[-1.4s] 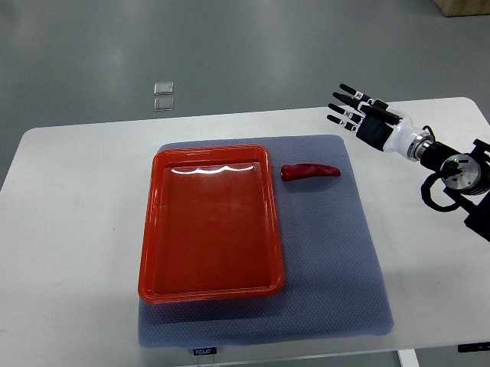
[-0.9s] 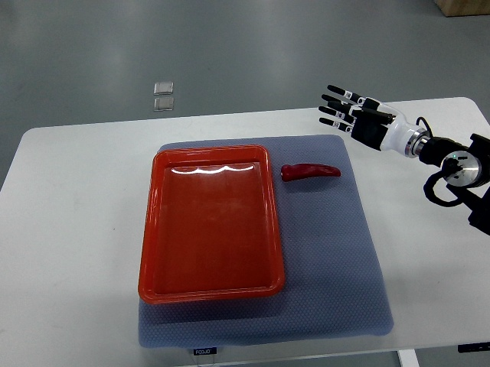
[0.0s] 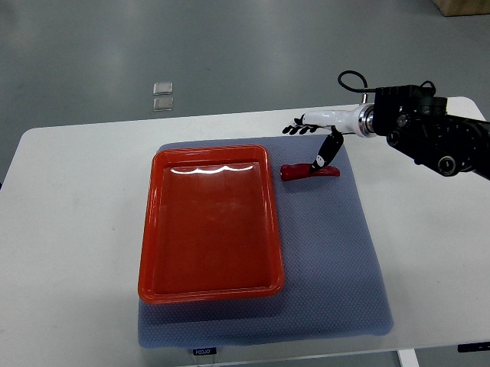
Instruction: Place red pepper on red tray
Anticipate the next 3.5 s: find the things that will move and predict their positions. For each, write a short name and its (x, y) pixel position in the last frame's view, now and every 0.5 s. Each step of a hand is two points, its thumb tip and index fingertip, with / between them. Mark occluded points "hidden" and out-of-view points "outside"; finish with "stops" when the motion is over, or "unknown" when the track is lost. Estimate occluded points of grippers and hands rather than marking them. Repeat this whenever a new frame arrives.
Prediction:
red pepper: (309, 171) (310, 171) (312, 172) (299, 164) (226, 177) (205, 223) stops
five-fingered robot hand: (312, 171)/(283, 131) (314, 187)/(288, 151) (314, 178)/(300, 165) (302, 171)/(288, 157) (234, 181)/(216, 168) (218, 214)/(197, 203) (258, 165)/(235, 144) (298, 116)/(273, 85)

